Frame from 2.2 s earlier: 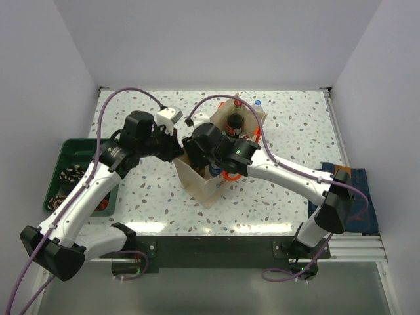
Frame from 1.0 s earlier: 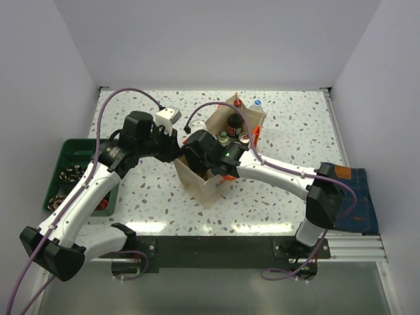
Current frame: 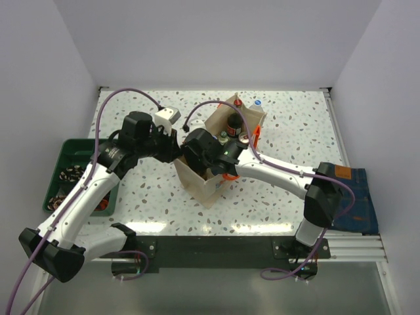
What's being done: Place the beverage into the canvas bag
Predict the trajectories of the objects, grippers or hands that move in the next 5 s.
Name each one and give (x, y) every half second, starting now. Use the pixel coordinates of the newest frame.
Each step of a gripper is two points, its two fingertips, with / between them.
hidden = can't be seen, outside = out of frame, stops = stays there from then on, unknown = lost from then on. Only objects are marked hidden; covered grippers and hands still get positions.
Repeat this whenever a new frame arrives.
robot's left gripper: (180, 151)/(183, 153) (179, 151)/(182, 153) (179, 150)/(184, 153) (179, 148)/(185, 152) (175, 139)/(184, 145) (163, 127)/(175, 130) (164, 139)/(175, 140) (169, 146)/(179, 147) (171, 149)/(182, 149) (165, 131)/(176, 131) (178, 119)/(187, 121)
robot's right gripper: (191, 164)/(204, 157) (189, 163)/(204, 156) (184, 155)/(200, 148) (185, 150)/(201, 143) (186, 133)/(205, 126) (180, 121)/(198, 116) (179, 124)/(195, 120) (191, 134)/(205, 132) (204, 137)/(211, 137) (202, 120)/(217, 119) (230, 97)/(246, 99)

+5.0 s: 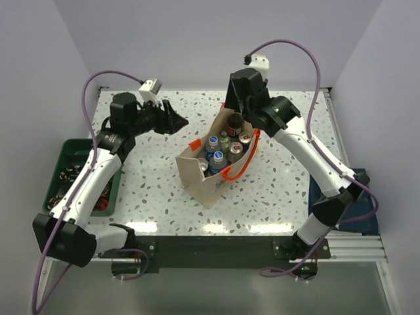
clear water bottle with blue cap: hidden (256, 117) (256, 117) (256, 117) (256, 117) (256, 117) (256, 117) (257, 117) (257, 117) (264, 117) (275, 120)
robot's left gripper: (178, 119)/(187, 121) (191, 109)/(199, 111) (195, 103)/(202, 104) (195, 103)/(202, 104) (194, 106)/(202, 107) (194, 106)/(203, 107) (194, 106)/(202, 107) (194, 106)/(202, 107) (193, 104)/(201, 105) (191, 103)/(200, 106) (186, 110)/(196, 113)
robot's right gripper: (230, 97)/(246, 99) (258, 102)/(275, 105) (265, 100)/(281, 103) (259, 99)/(274, 102) (253, 104)/(267, 106) (248, 110)/(260, 111) (250, 105)/(261, 106) (253, 106)/(261, 107) (254, 106)/(261, 106) (262, 103)/(270, 104) (275, 106)/(283, 107)

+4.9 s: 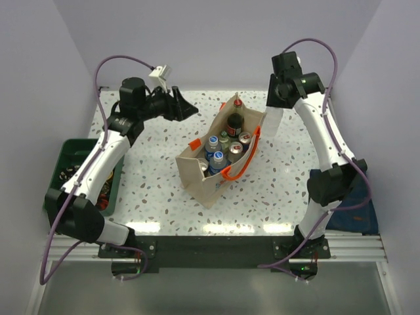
clear water bottle with blue cap: (273, 118) (285, 127) (283, 146) (281, 146) (280, 141) (279, 137) (268, 141) (261, 137) (245, 133) (222, 144) (212, 155)
robot's left gripper: (188, 107)/(197, 109) (184, 124)/(195, 128) (169, 140)/(182, 145) (164, 150)/(177, 153) (171, 149)/(183, 151) (180, 148)/(186, 150) (184, 153)/(188, 155) (186, 154)/(186, 154) stops
robot's right gripper: (272, 104)/(280, 105) (285, 113)/(294, 114) (284, 130)/(294, 130) (283, 136)/(292, 135) (292, 121)/(302, 121) (284, 118)/(294, 118) (275, 119)/(285, 118) (270, 112)/(279, 111) (252, 106)/(261, 105) (224, 121)/(232, 118) (207, 138)/(215, 133)

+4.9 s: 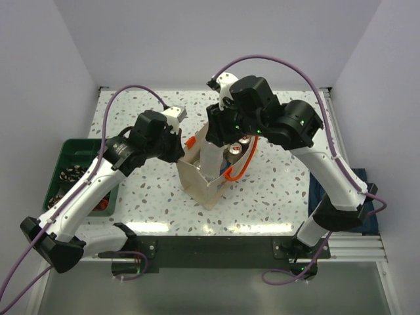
clear water bottle with blue cap: (212, 155) (208, 160) (208, 167) (209, 172) hidden hidden hidden hidden hidden hidden hidden
robot's right gripper: (207, 137)/(215, 132) (200, 147)/(208, 142) (197, 156)/(204, 151) (201, 161)/(209, 157) (203, 169)/(210, 165) (201, 173)/(209, 168) (204, 174)/(212, 170) (203, 175)/(211, 172) (203, 178)/(211, 175) stops

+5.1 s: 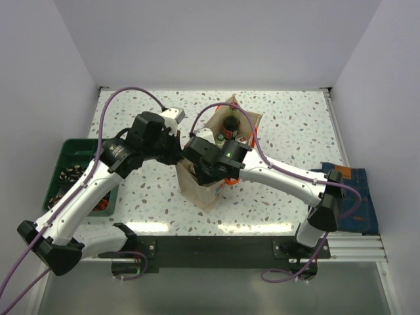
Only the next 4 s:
robot's left gripper: (183, 155)/(183, 155) (181, 152)/(183, 153) (180, 150)/(185, 152) (178, 149)/(184, 151) (175, 148)/(185, 151) (169, 145)/(186, 151) (161, 145)/(184, 152) (153, 148)/(177, 154) (146, 147)/(172, 151)
robot's right gripper: (202, 179)/(210, 176) (201, 179)/(211, 175) (199, 179)/(214, 173) (199, 174)/(215, 169) (205, 165)/(222, 160) (233, 162)/(251, 157) (250, 162)/(268, 157) (259, 165)/(277, 160) (259, 166)/(277, 161)

